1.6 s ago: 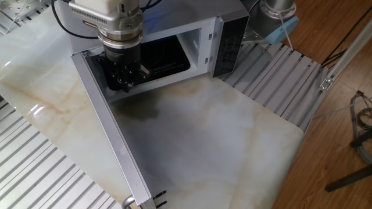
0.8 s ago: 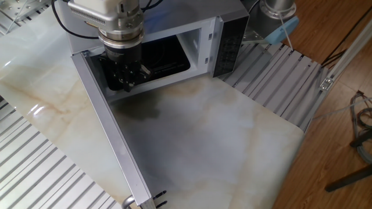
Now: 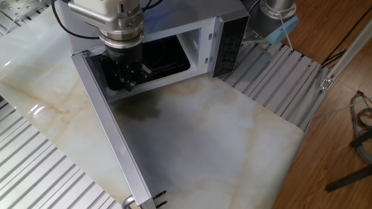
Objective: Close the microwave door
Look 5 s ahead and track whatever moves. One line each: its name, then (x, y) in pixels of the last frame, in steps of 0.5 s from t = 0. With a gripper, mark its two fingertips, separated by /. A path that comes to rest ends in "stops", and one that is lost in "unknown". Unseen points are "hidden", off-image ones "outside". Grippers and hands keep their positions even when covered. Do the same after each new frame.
gripper: (130, 87)/(129, 87) (128, 92)/(127, 92) (125, 94)/(124, 94) (127, 91)/(127, 91) (127, 89)/(127, 89) (129, 81)/(129, 81) (135, 62)/(134, 62) (140, 47)/(139, 46) (140, 45)/(139, 45) (138, 47)/(137, 47) (136, 48)/(135, 48)

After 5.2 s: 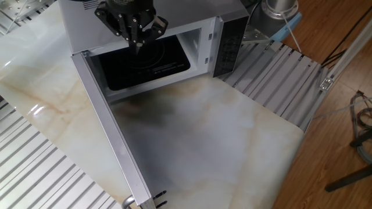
gripper: (136, 48)/(135, 48) (137, 48)/(136, 48) (139, 48)/(138, 48) (140, 54)/(140, 54) (135, 62)/(134, 62) (121, 85)/(120, 85) (114, 103)/(114, 103) (117, 104)/(116, 103) (117, 110)/(116, 110) (115, 124)/(114, 123) (115, 137)/(115, 137)

